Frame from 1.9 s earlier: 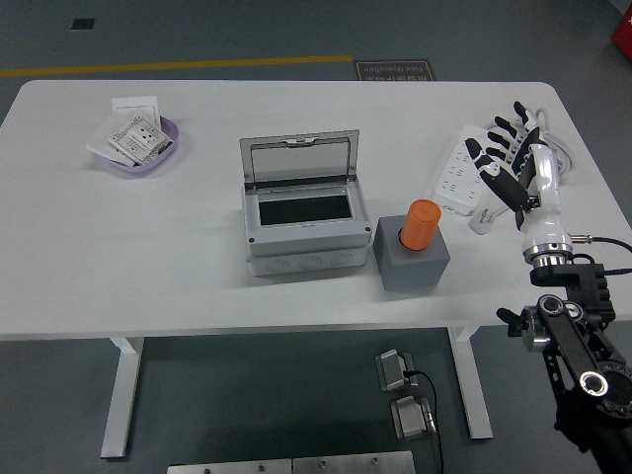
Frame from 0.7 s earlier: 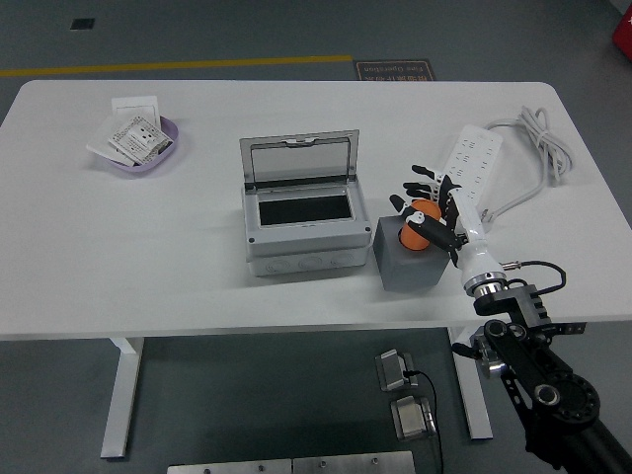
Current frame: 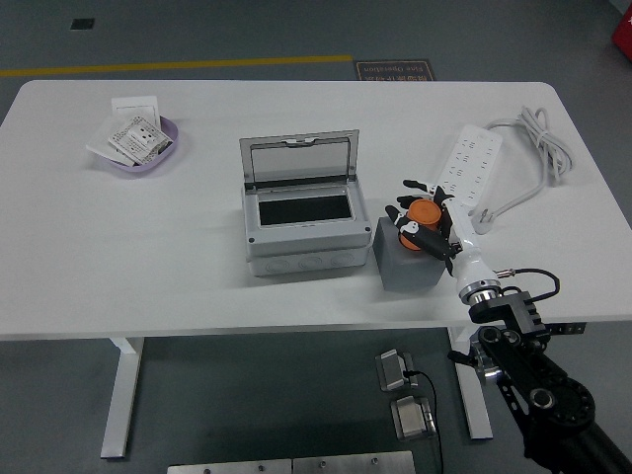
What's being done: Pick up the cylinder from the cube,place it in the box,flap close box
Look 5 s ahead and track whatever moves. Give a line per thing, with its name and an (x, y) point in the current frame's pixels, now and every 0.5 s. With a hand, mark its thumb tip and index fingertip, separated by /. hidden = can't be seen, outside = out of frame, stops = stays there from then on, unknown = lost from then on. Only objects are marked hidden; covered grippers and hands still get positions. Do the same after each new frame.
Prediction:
orange cylinder: (420, 225) (419, 226) (418, 227) (423, 213) (406, 183) (367, 167) (337, 170) (315, 181) (309, 184) (315, 188) (322, 192)
black and white robot hand: (387, 207)/(404, 183) (398, 217)/(398, 192) (399, 220)/(395, 201) (404, 204)/(399, 187) (381, 181)/(374, 164) (337, 168)/(327, 153) (306, 176)/(295, 161) (284, 191)/(273, 177) (279, 193)/(269, 181) (284, 197)/(274, 187) (290, 201)/(280, 191)

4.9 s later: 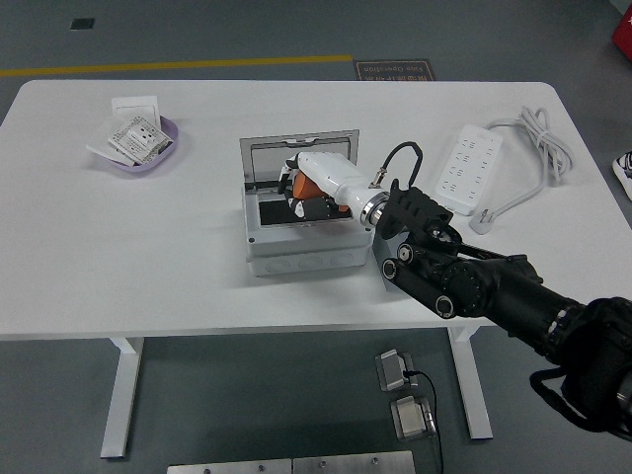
transparent hinged box lid: (300, 159) (300, 159) (300, 159) (300, 159) (300, 159) (300, 159) (300, 159) (300, 159) (300, 161) (300, 166) (301, 172)
black and white robot hand: (289, 200)/(279, 191) (294, 202)/(284, 194) (277, 205)/(275, 180) (265, 207)/(271, 171) (264, 173)/(270, 135) (265, 142)/(272, 104) (270, 130)/(279, 95) (271, 144)/(280, 111) (274, 168)/(281, 135) (263, 181)/(268, 144) (265, 193)/(267, 154)
human hand on the right: outside outside outside outside outside outside (311, 83)/(323, 100) (287, 145)/(291, 166) stops

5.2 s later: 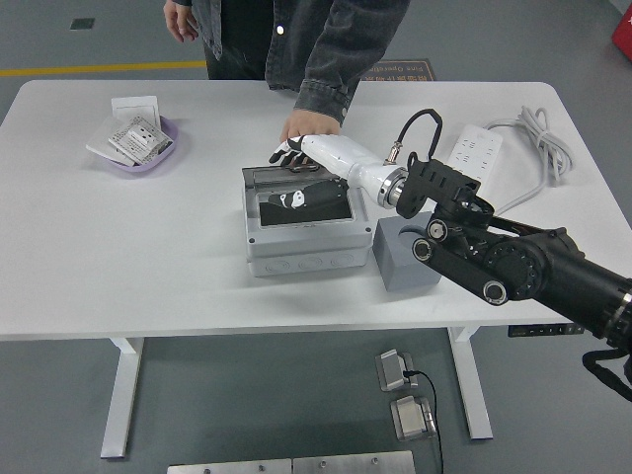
transparent hinged box lid: (301, 175) (301, 178) (305, 202) stops
black and white robot hand: (269, 199)/(271, 160) (278, 204)/(280, 166) (285, 211)/(287, 174) (295, 201)/(297, 164) (356, 175)/(362, 139) (447, 134)/(461, 106) (524, 179)/(515, 133) (531, 183)/(521, 139) (529, 185)/(519, 142) (532, 185)/(522, 143) (541, 182)/(531, 140)
human hand on the right: (281, 142)/(289, 166) (282, 143)/(288, 167) (282, 144)/(288, 170) (279, 139)/(286, 151) (86, 57)/(82, 53) outside outside outside outside outside outside
human hand on the left: (184, 34)/(183, 42) (190, 30)/(188, 39) (192, 28)/(190, 37) (166, 17)/(165, 26) outside outside outside outside outside outside outside

